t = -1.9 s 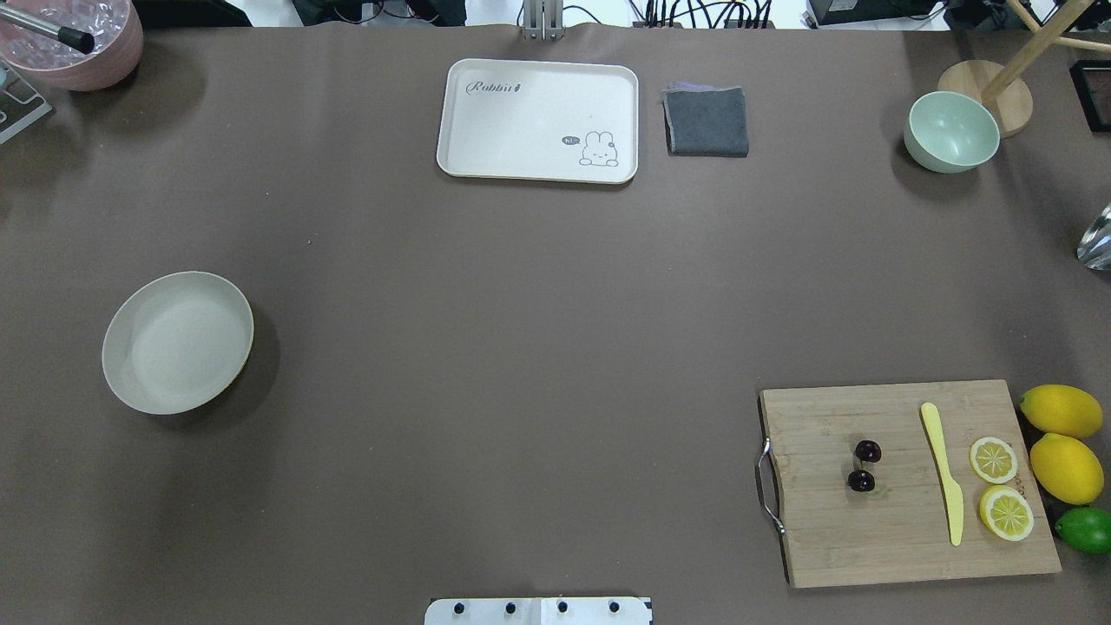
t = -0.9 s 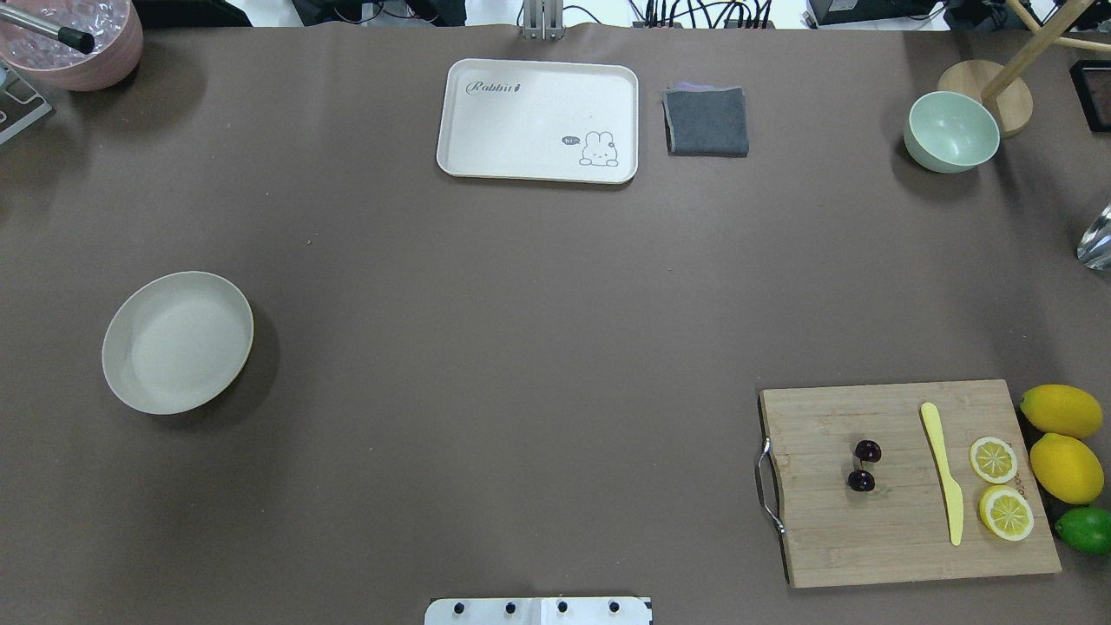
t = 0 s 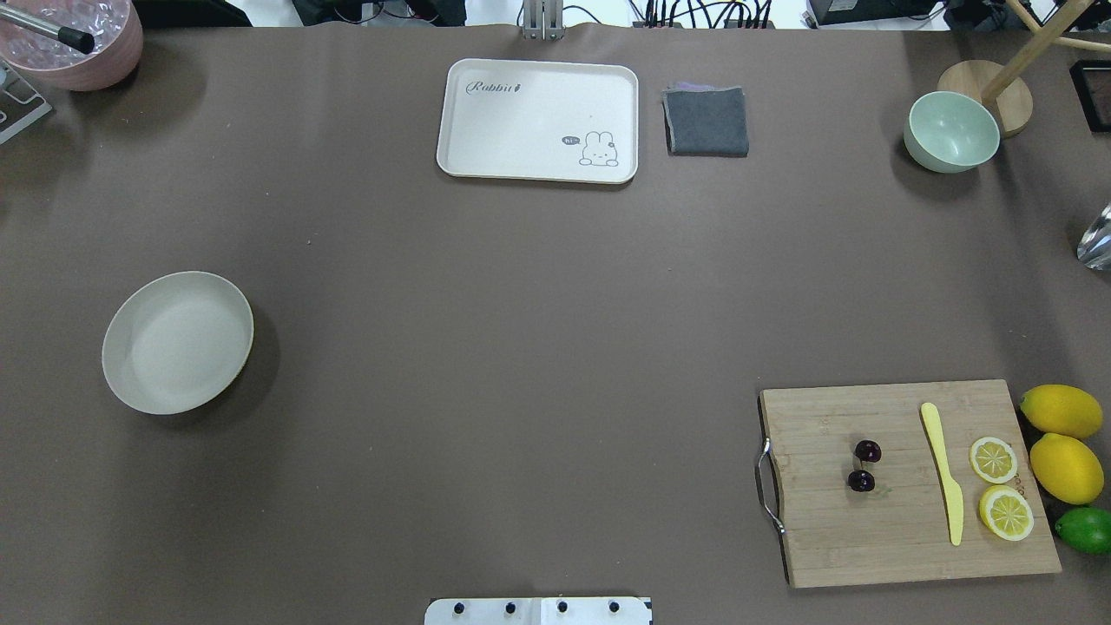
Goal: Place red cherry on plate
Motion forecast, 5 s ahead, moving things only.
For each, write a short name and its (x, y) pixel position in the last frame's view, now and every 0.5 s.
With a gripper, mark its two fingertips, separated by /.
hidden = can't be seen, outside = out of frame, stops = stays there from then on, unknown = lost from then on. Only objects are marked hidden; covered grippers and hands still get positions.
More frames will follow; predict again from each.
round cream plate: (177, 342) (177, 342) (177, 342) (177, 342) (203, 333) (234, 321) (299, 308) (461, 316) (547, 334) (555, 339) (556, 340)
robot's left gripper: outside outside outside (57, 326)/(97, 337) (112, 349)/(136, 353) (135, 348)/(137, 349) (238, 320)/(239, 320) (405, 328)/(406, 328) (482, 354)/(484, 354) (452, 349)/(485, 344) (306, 293)/(368, 281)
robot's right gripper: outside outside outside outside outside outside outside outside outside outside (1105, 282)/outside

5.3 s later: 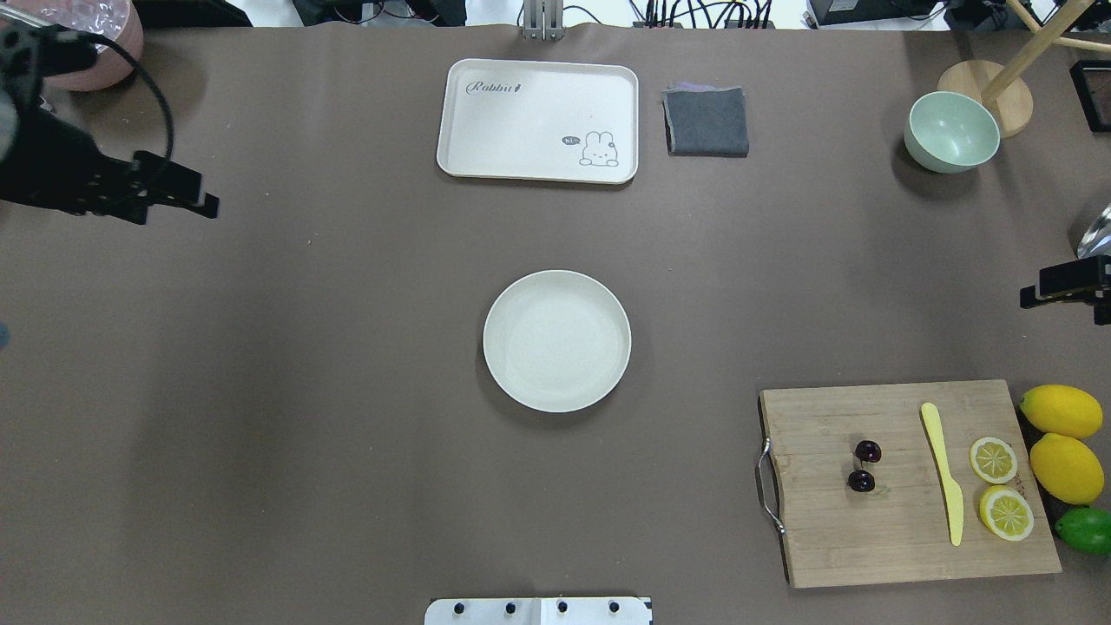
pair of dark red cherries: (864, 465) (864, 465) (864, 465) (865, 466) (865, 467) (866, 468) (863, 461) (848, 444) (724, 393) (588, 348) (527, 342)
robot's left gripper: (145, 233)/(211, 229) outside outside outside outside outside outside outside outside outside outside
robot's right gripper: (1024, 300)/(1093, 315) (926, 347)/(997, 366) (866, 397)/(936, 410) (841, 429)/(896, 434) (850, 450)/(894, 449) (850, 462)/(886, 460) (860, 458)/(878, 457) (848, 437)/(866, 436) (728, 388)/(746, 389) (585, 342)/(603, 345) (530, 324)/(561, 331)

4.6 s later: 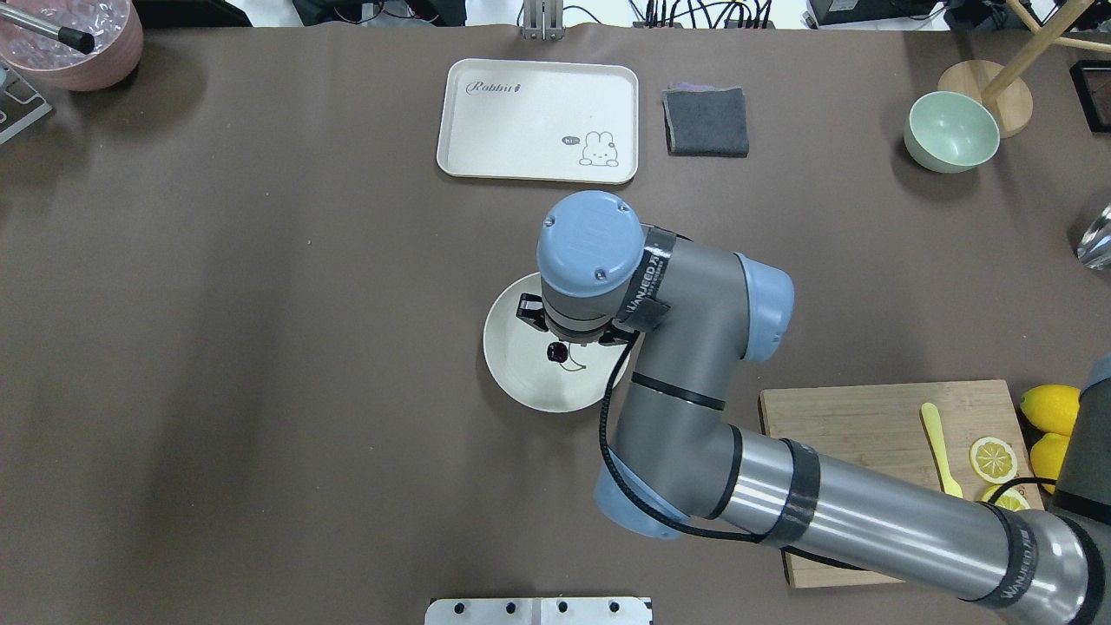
pair of dark red cherries: (559, 339) (524, 342) stops
robot's right gripper: (567, 336)/(585, 340) (523, 321)/(566, 332) (538, 307)/(605, 322) (675, 273)/(746, 280) (890, 207)/(967, 196) outside outside outside outside stops

